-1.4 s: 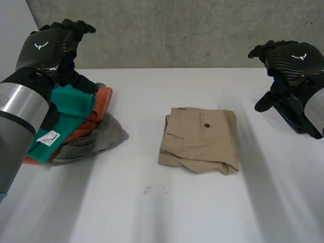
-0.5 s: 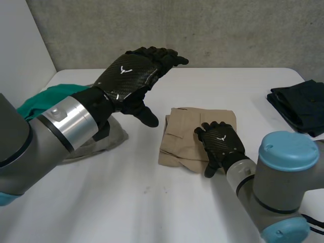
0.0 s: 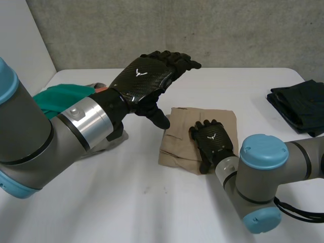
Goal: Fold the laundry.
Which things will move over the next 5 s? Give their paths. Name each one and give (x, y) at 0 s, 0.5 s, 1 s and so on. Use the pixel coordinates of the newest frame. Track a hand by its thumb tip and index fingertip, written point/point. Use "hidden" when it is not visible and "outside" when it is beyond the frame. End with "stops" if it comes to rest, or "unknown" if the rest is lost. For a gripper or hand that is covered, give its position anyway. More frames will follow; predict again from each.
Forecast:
folded khaki shorts: (199, 140) (206, 126) (212, 113) (251, 60) (294, 79) (305, 96) stops
green towel: (55, 116) (55, 116) (55, 116) (55, 116) (55, 116) (55, 116) (55, 116) (55, 116) (53, 112) (115, 127) (193, 147)
left robot hand: (168, 126)/(200, 66) (168, 128)/(201, 68) (169, 129)/(202, 70) (169, 127)/(202, 67) (166, 127)/(197, 67) (165, 125)/(194, 65) (167, 110)/(196, 44) (122, 96)/(138, 39) (63, 107)/(70, 83) (86, 109)/(96, 76) (130, 108)/(146, 54)
right robot hand: (204, 172)/(190, 130) (214, 149)/(203, 113) (225, 126)/(216, 97) (275, 70)/(265, 42) outside outside outside (229, 150)/(211, 106) (242, 160)/(223, 118) (251, 152)/(232, 110) (259, 140)/(240, 96)

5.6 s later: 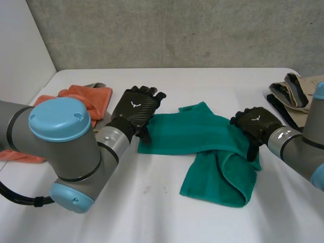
green towel: (209, 151) (205, 151) (198, 153) (192, 154) (192, 154) (192, 154) (192, 154) (193, 154) (193, 153) (195, 151) (202, 133)
left robot hand: (148, 143)/(165, 96) (124, 119)/(137, 66) (128, 150)/(143, 104) (130, 175)/(147, 136) (127, 176)/(145, 143) (126, 167)/(144, 139) (121, 173)/(140, 139) (120, 174)/(138, 142) (121, 166)/(137, 140) (119, 149)/(134, 120) (109, 135)/(125, 100)
right robot hand: (251, 159)/(231, 121) (211, 119)/(193, 84) (230, 151)/(211, 114) (245, 180)/(224, 141) (242, 192)/(221, 151) (242, 197)/(221, 156) (244, 197)/(224, 156) (245, 197)/(226, 156) (246, 198)/(227, 159) (249, 204)/(234, 168) (280, 132)/(262, 101)

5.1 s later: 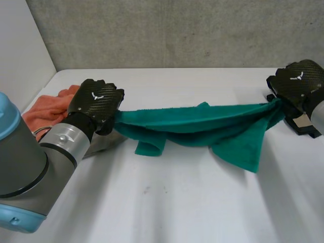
green towel: (204, 128) (192, 103) (189, 91) (197, 117) (190, 107) (182, 113) (174, 118) (203, 126) (182, 32) (186, 58) (196, 114)
left robot hand: (106, 133)/(123, 96) (113, 94)/(126, 62) (109, 88)/(120, 49) (109, 97)/(122, 57) (110, 79)/(123, 35) (96, 89)/(108, 49) (83, 99)/(92, 63) (74, 157)/(92, 128) outside outside outside
right robot hand: (287, 114)/(269, 84) (268, 92)/(249, 67) (262, 110)/(244, 78) (249, 151)/(240, 111) (222, 158)/(214, 118) (256, 146)/(249, 115) (290, 134)/(283, 111) (316, 138)/(303, 118) outside outside outside

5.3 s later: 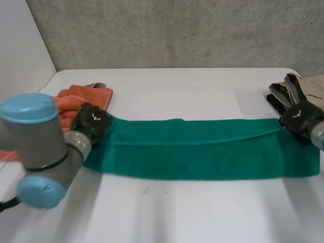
green towel: (202, 148) (200, 141) (200, 141) (204, 142) (204, 145) (177, 145) (180, 146) (191, 148) (201, 150) (197, 153) (190, 153)
left robot hand: (97, 141)/(111, 120) (110, 116)/(122, 86) (106, 127)/(119, 85) (105, 131)/(119, 88) (93, 128)/(106, 81) (98, 129)/(111, 80) (126, 127)/(142, 78) (128, 130)/(143, 81) (129, 133)/(145, 83) (133, 137)/(148, 87) (152, 161)/(162, 114)
right robot hand: (299, 140)/(280, 122) (283, 120)/(272, 99) (302, 149)/(287, 111) (305, 151)/(290, 129) (249, 125)/(228, 104) (152, 159)/(133, 139) (234, 156)/(217, 117) (247, 154)/(229, 120) (259, 152)/(241, 123) (235, 146)/(216, 119) (216, 159)/(201, 127)

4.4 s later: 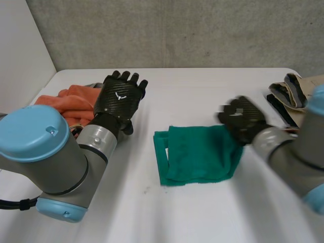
folded khaki shorts: (305, 99) (305, 99) (305, 99) (305, 99) (305, 99) (305, 99) (305, 99) (305, 99) (304, 100) (302, 104) (302, 105)
green towel: (198, 153) (192, 153) (186, 153) (186, 153) (186, 153) (183, 145) (187, 127) (232, 69) (302, 73) (316, 87) (316, 88)
left robot hand: (129, 133)/(145, 82) (148, 156)/(159, 109) (164, 171)/(177, 125) (172, 151)/(206, 97) (173, 148)/(214, 92) (172, 152)/(214, 96) (169, 155)/(211, 99) (162, 146)/(202, 88) (161, 147)/(201, 90) (162, 148)/(201, 92) (160, 141)/(199, 82)
right robot hand: (238, 143)/(219, 117) (220, 157)/(204, 125) (205, 170)/(191, 132) (205, 180)/(185, 135) (200, 185)/(179, 140) (195, 171)/(176, 135) (200, 140)/(184, 115) (254, 70)/(240, 41) outside outside outside

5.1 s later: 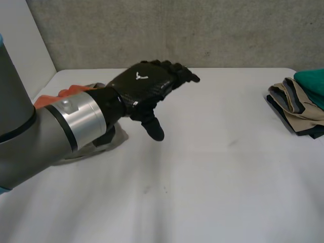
orange towel: (60, 121) (60, 121) (62, 106) (120, 115) (176, 138) (176, 138) (176, 138) (176, 138) (176, 138) (174, 105) (166, 109)
gray towel: (84, 130) (84, 130) (84, 130) (84, 128) (79, 125) (68, 123) (56, 120) (48, 120) stops
left robot hand: (160, 139)/(199, 80) (90, 132)/(112, 89) (57, 99)/(66, 68) (110, 95)/(123, 54) (143, 117)/(159, 67) (114, 111)/(125, 67) (84, 105)/(91, 68) (108, 122)/(123, 83) (148, 144)/(167, 114) (139, 92)/(155, 59) (122, 87)/(134, 53)
right robot hand: outside outside (233, 146)/(209, 103) (251, 134)/(232, 89) (259, 128)/(243, 81) (248, 141)/(229, 96) (237, 154)/(215, 111) (234, 165)/(210, 122) (236, 161)/(217, 128) (248, 92)/(235, 65) (228, 79)/(216, 50)

